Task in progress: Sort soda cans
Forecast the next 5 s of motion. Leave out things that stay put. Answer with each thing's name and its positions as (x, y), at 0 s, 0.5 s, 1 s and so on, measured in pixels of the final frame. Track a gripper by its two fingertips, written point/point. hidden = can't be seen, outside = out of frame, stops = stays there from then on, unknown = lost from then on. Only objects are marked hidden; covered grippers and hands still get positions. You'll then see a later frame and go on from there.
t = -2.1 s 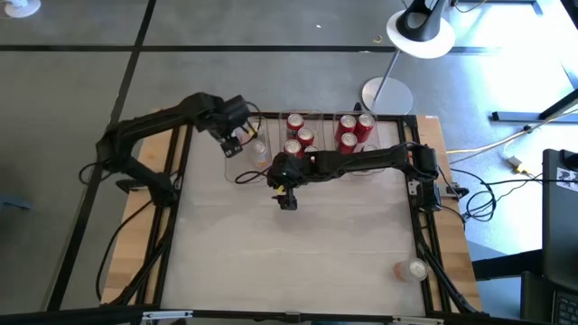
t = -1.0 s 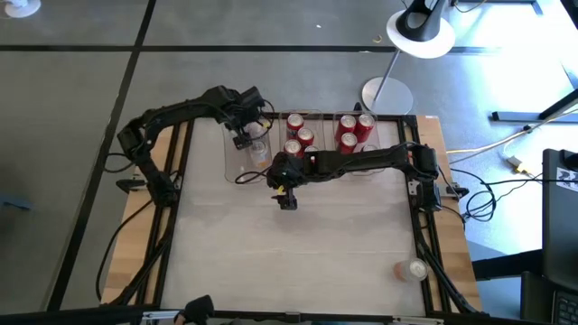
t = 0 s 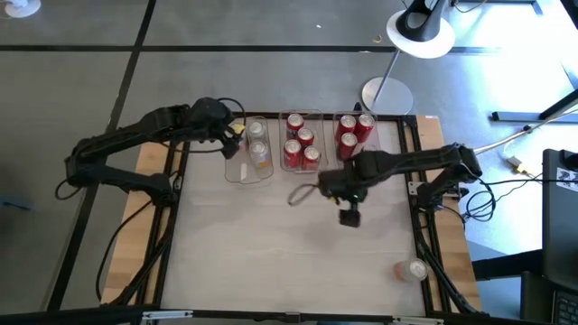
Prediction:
silver can with pink base: (410, 270) (410, 270) (410, 270) (410, 270) (407, 265) (404, 260) (363, 232) (313, 189) (292, 179) (284, 181) (281, 180)
robot's left gripper: (230, 121)/(242, 138) (233, 124)/(244, 141) (232, 125)/(244, 142) (232, 126)/(243, 143) (232, 125)/(243, 143) (232, 125)/(243, 143) (243, 135)/(252, 154) (258, 150)/(264, 170) (276, 167)/(277, 181) (274, 178)/(274, 179) (274, 179)/(274, 179)
robot's right gripper: (344, 219)/(348, 197) (387, 255)/(385, 229) (400, 259)/(399, 234) (410, 272)/(412, 248) (417, 281)/(419, 256) (410, 276)/(412, 257) (365, 243)/(368, 224) (318, 195)/(322, 176) (299, 190)/(301, 170) (292, 193)/(293, 173) (288, 193)/(288, 171)

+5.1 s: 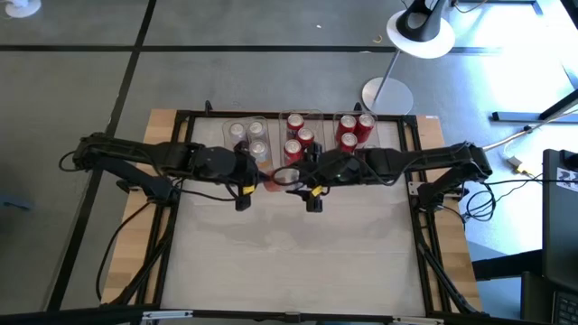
silver can with pink base: (281, 180) (303, 205) (293, 208) (285, 205) (267, 182) (251, 159) (242, 160) (240, 164) (241, 165) stops
robot's left gripper: (272, 178)/(272, 179) (262, 184)/(263, 184) (274, 207)/(274, 207) (281, 209)/(281, 209) (254, 191)/(254, 191) (236, 161)/(236, 161) stops
robot's right gripper: (286, 190)/(287, 169) (308, 210)/(307, 192) (293, 214)/(293, 196) (281, 211)/(281, 192) (267, 193)/(268, 174) (245, 162)/(250, 145) (231, 162)/(235, 145) (233, 168)/(237, 152) (234, 170)/(238, 152) (234, 170)/(239, 152) (240, 163)/(244, 143)

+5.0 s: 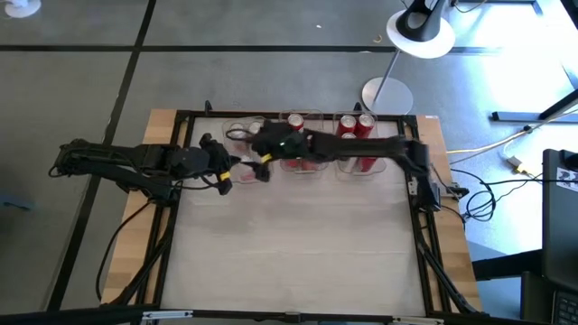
silver can with pink base: (245, 168) (246, 167) (246, 167) (247, 167) (251, 165) (256, 162) stops
silver can: (238, 136) (238, 136) (238, 136) (238, 136) (243, 134) (248, 132) stops
silver can: (256, 134) (256, 134) (256, 134) (257, 133) (262, 131) (266, 129) stops
robot's left gripper: (241, 159)/(241, 159) (241, 162)/(241, 162) (219, 160)/(219, 160) (214, 158)/(214, 158) (227, 153)/(227, 153) (235, 142)/(235, 142) (237, 133)/(237, 133) stops
robot's right gripper: (240, 163)/(244, 143) (293, 165)/(293, 159) (319, 166)/(319, 165) (319, 168)/(319, 167) (323, 177)/(323, 176) (323, 177)/(324, 176) (324, 176)/(324, 175) (368, 127)/(369, 126) (386, 128)/(387, 127) (380, 144)/(381, 144) (371, 144)/(371, 144)

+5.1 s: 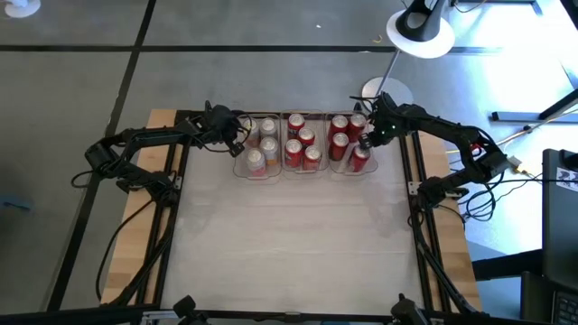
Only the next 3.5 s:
robot's left gripper: (237, 133)/(237, 133) (237, 134)/(237, 134) (245, 142)/(245, 142) (255, 171)/(255, 171) (248, 174)/(248, 174) (243, 182)/(243, 182) (240, 176)/(240, 176) (229, 174)/(229, 174)
robot's right gripper: (370, 144)/(370, 144) (369, 140)/(370, 140) (363, 135)/(364, 134) (346, 156)/(346, 155) (359, 161)/(359, 160) (360, 172)/(360, 171) stops

